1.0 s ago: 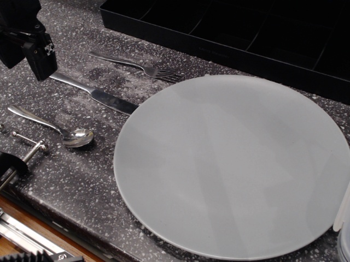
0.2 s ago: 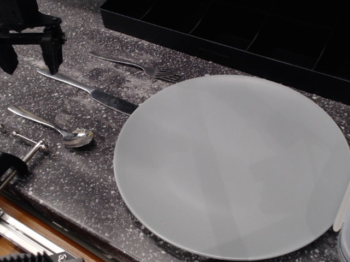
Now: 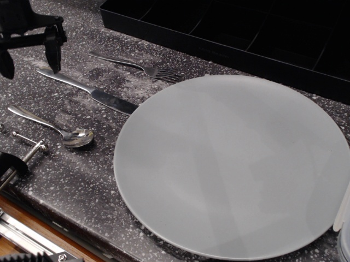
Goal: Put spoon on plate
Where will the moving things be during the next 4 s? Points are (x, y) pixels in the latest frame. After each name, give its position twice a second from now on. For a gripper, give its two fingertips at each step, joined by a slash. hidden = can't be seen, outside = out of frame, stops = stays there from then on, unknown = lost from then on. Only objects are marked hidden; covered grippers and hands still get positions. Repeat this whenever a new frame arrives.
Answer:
silver metal spoon: (56, 128) (56, 128) (56, 128) (61, 128) (69, 119) (106, 128) (163, 162) (209, 189) (209, 189)
black robot gripper: (10, 78)/(56, 73) (23, 112)/(65, 96) (37, 133)/(74, 115) (51, 129)/(69, 120) (59, 118)/(67, 114) (90, 121)/(104, 116) (139, 147)/(160, 139) (176, 169)/(206, 157) (171, 172)/(211, 155)

